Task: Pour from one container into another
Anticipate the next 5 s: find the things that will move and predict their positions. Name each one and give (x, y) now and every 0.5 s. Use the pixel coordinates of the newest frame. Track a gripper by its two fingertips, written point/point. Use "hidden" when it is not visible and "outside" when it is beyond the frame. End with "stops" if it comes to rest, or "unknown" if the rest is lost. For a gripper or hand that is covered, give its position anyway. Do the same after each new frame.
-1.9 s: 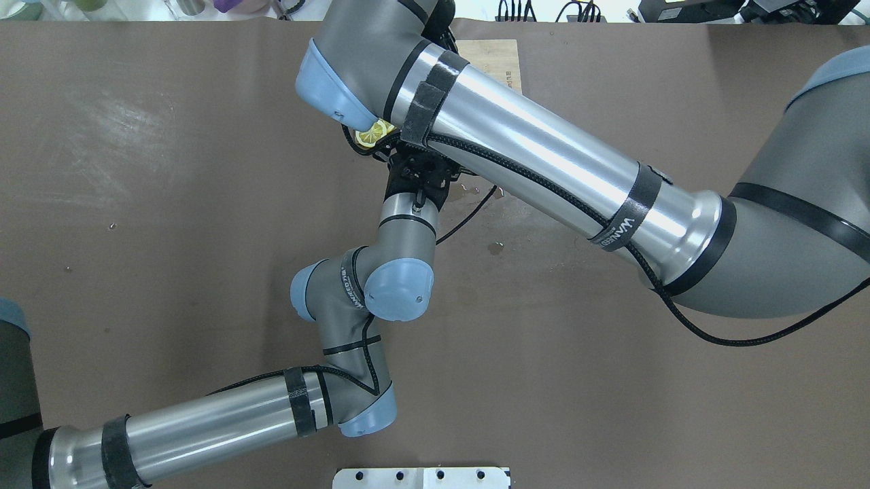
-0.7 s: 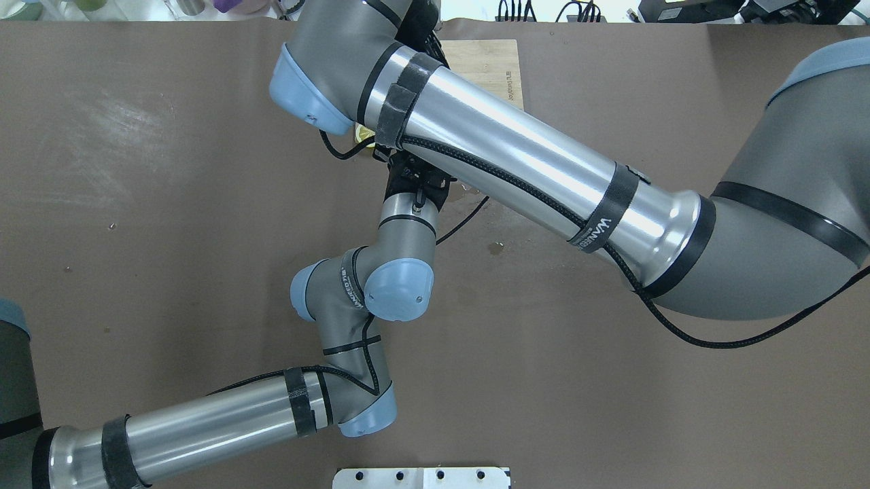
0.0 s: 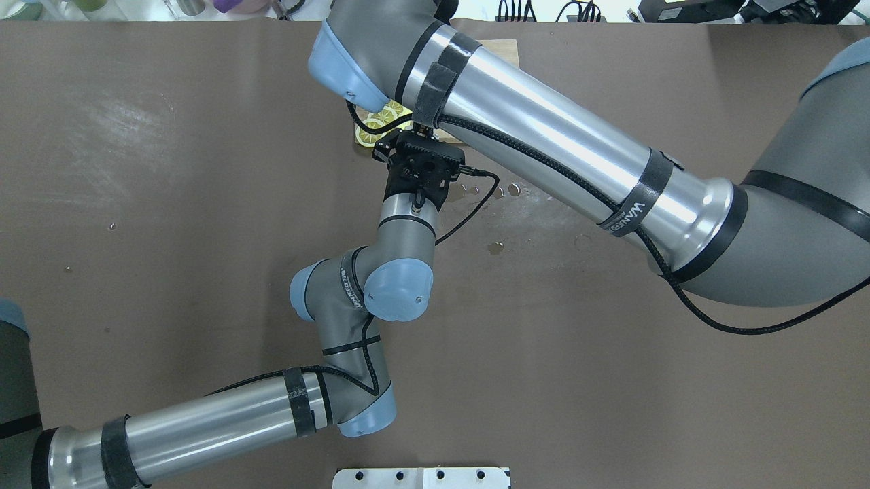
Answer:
steel jigger: hidden (430, 111) (410, 100) (330, 90) (187, 133) (80, 181) (9, 245) (2, 275) (4, 283) (7, 287) (11, 290)
small clear glass: hidden hidden (572, 30) (618, 58) (649, 105) (673, 146) (704, 188) (721, 214) (717, 219) (710, 219) (704, 220)
robot's left gripper: (417, 119)/(428, 123) (416, 119)/(428, 123) (401, 109)/(413, 112) (317, 97)/(330, 100) (182, 131)/(196, 134) (84, 181)/(97, 184) outside/(8, 238) outside outside outside/(5, 276) outside/(10, 278)
robot's right gripper: (472, 93)/(465, 72) (513, 62)/(506, 39) (568, 48)/(560, 23) (620, 76)/(614, 50) (649, 123)/(645, 96) (669, 164)/(664, 137) (702, 206)/(695, 178) (721, 231)/(713, 204) (726, 246)/(717, 220) (713, 236)/(703, 212) (706, 234)/(696, 210)

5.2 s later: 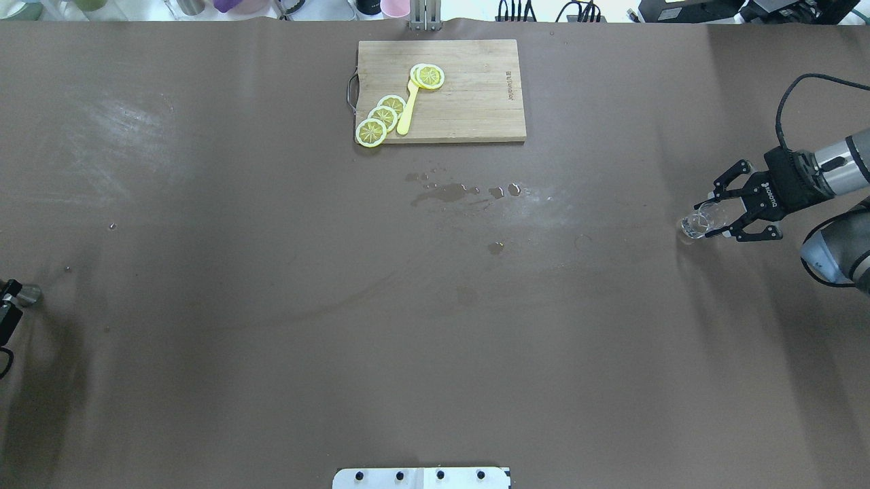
robot's left gripper: outside/(15, 282) outside/(9, 284) outside outside outside outside outside outside outside outside outside
robot's right gripper: (704, 235)/(694, 211) (701, 237)/(692, 213) (698, 237)/(689, 214) (697, 240)/(686, 212) (703, 248)/(686, 203) (696, 241)/(679, 196) (682, 227)/(666, 182) (672, 174)/(665, 128) (687, 88)/(699, 46) (733, 44)/(760, 10) (793, 39)/(834, 16)

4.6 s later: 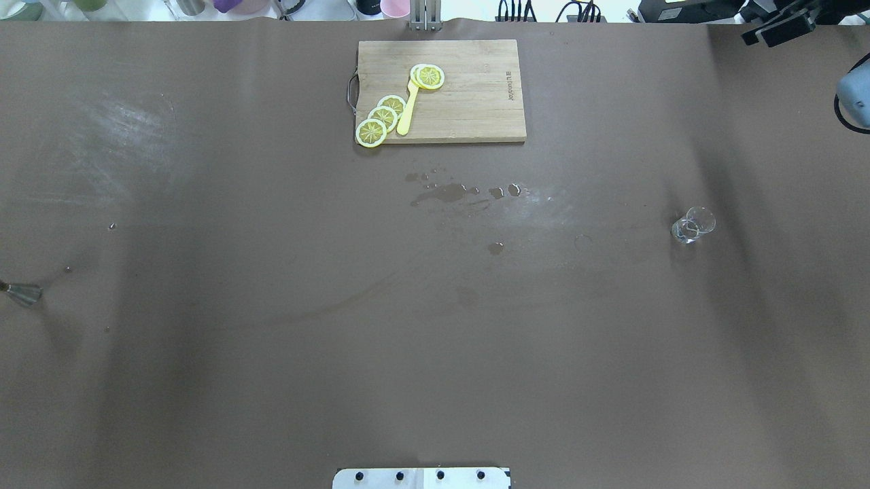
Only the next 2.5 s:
robot's right gripper: (741, 41)/(770, 8) (799, 42)/(841, 21) (852, 88)/outside outside outside outside

